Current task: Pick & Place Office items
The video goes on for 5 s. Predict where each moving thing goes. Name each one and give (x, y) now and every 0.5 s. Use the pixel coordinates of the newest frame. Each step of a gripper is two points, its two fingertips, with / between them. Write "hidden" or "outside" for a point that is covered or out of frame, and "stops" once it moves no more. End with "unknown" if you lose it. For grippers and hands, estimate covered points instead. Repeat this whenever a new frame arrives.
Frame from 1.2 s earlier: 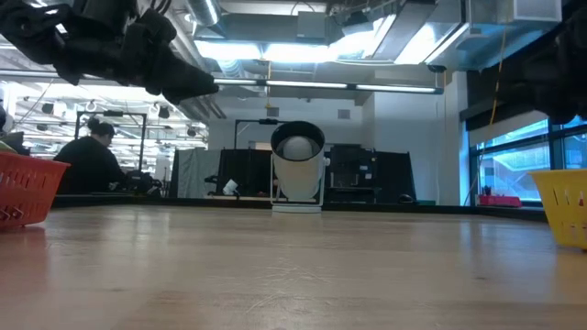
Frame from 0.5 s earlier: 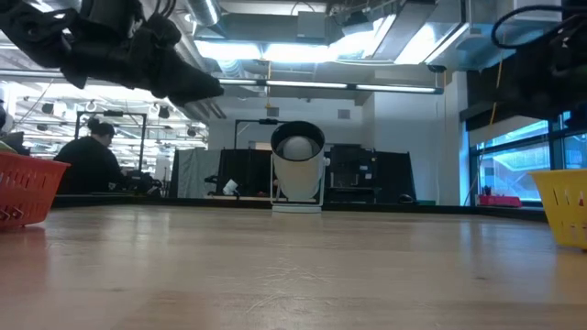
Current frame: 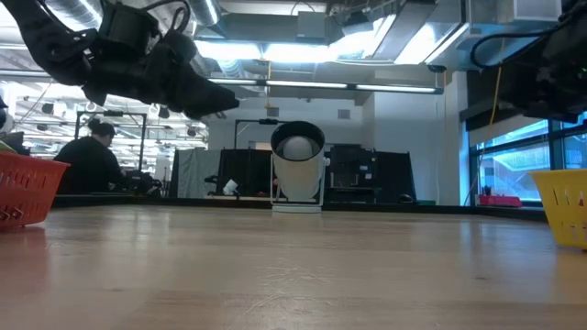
robot's left gripper: (239, 104)/(236, 97) (236, 97)/(229, 88) (236, 96)/(229, 87) (236, 95)/(229, 85) (236, 94)/(229, 84) (240, 85)/(234, 76) (239, 79)/(236, 72) (192, 77)/(187, 68) (179, 97)/(172, 89) (178, 107)/(174, 101) (177, 103)/(170, 93)
robot's right gripper: (499, 106)/(522, 112) (484, 100)/(501, 108) (467, 67)/(479, 82) outside (469, 28)/(447, 44) (454, 63)/(437, 76) (451, 66)/(435, 78) (450, 68)/(435, 81) (446, 70)/(433, 84) (446, 73)/(433, 86) (436, 82)/(430, 93)

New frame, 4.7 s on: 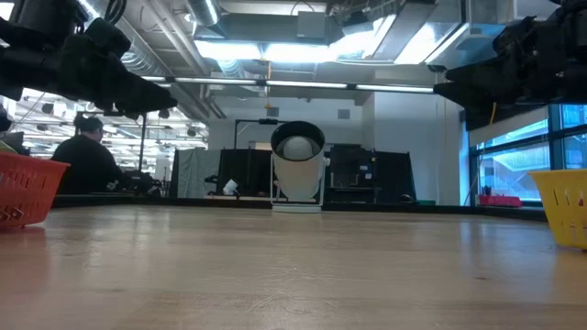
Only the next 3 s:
robot's right gripper: (443, 75)/(432, 89) (433, 85)/(430, 95) (439, 71)/(432, 84) (438, 75)/(432, 86) (439, 82)/(432, 92) stops

